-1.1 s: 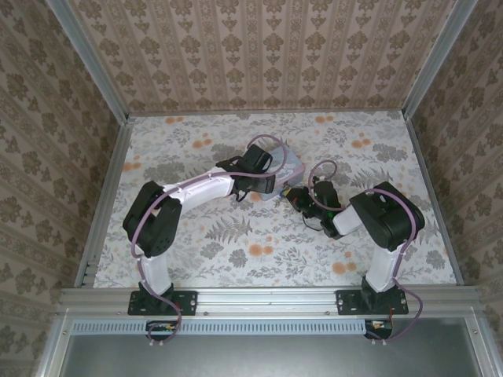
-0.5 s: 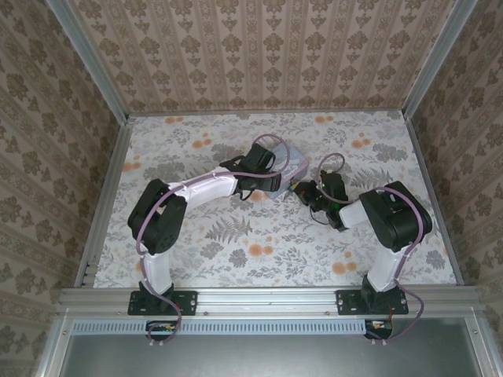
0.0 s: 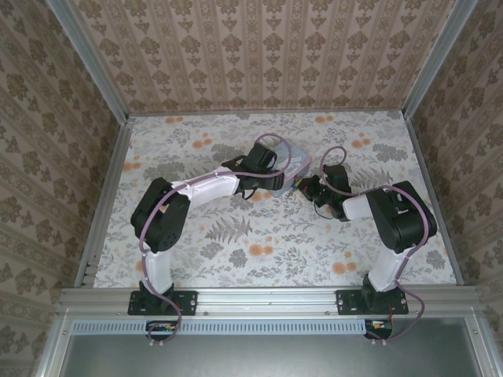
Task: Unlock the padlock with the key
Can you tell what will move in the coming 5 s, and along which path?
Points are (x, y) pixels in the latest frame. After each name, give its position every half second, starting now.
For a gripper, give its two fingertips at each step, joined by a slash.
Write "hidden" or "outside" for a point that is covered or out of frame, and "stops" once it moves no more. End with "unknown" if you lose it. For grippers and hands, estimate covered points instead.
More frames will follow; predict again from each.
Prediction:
small blue padlock: (296, 184) (297, 183) (305, 180) (311, 177) (297, 190) (254, 233) (247, 246) (250, 245) (254, 244) stops
small key: (292, 191) (292, 190) (300, 186) (306, 183) (293, 197) (252, 242) (243, 254) (247, 253) (250, 251) stops
robot's left gripper: (256, 177)/(276, 181) (257, 177)/(277, 180) (260, 177)/(279, 180) (260, 177)/(279, 180) (247, 181)/(272, 183) (229, 170)/(255, 169) (218, 183)/(244, 181) (189, 183)/(217, 179) (132, 176)/(163, 170) (145, 187)/(172, 184) (152, 181)/(179, 180)
robot's right gripper: (299, 185)/(299, 185) (300, 183)/(301, 184) (303, 182)/(303, 182) (314, 174)/(314, 175) (298, 187)/(298, 187) (251, 240)/(252, 240) (250, 240)/(258, 243) (295, 191)/(313, 201) (330, 160)/(356, 170) (351, 165)/(378, 175) (351, 171)/(379, 177)

